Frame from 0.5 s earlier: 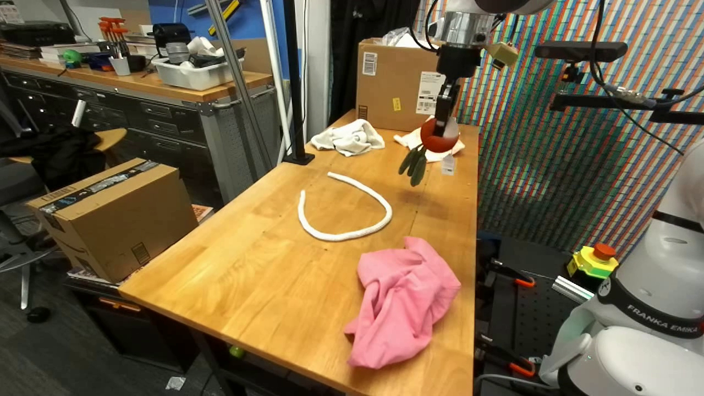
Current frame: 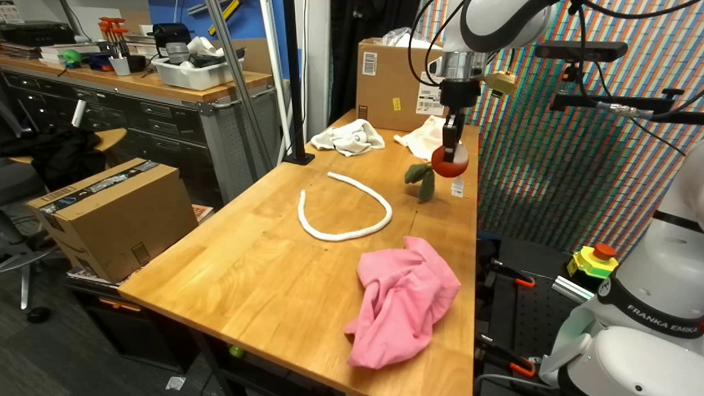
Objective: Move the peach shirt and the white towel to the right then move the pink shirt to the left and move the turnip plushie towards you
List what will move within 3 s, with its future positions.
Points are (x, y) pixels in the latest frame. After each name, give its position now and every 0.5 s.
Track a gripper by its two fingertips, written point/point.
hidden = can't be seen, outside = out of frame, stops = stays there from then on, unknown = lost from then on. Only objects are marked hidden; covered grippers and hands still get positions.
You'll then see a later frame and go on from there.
red turnip plushie with green leaves: (439, 169) (436, 180) (436, 187) (439, 190) stops
gripper: (450, 158)/(449, 161) (446, 172)/(444, 174) (444, 175)/(442, 178) (446, 167)/(441, 178) (447, 142)/(444, 156) (463, 117)/(463, 132) (458, 86)/(459, 102)

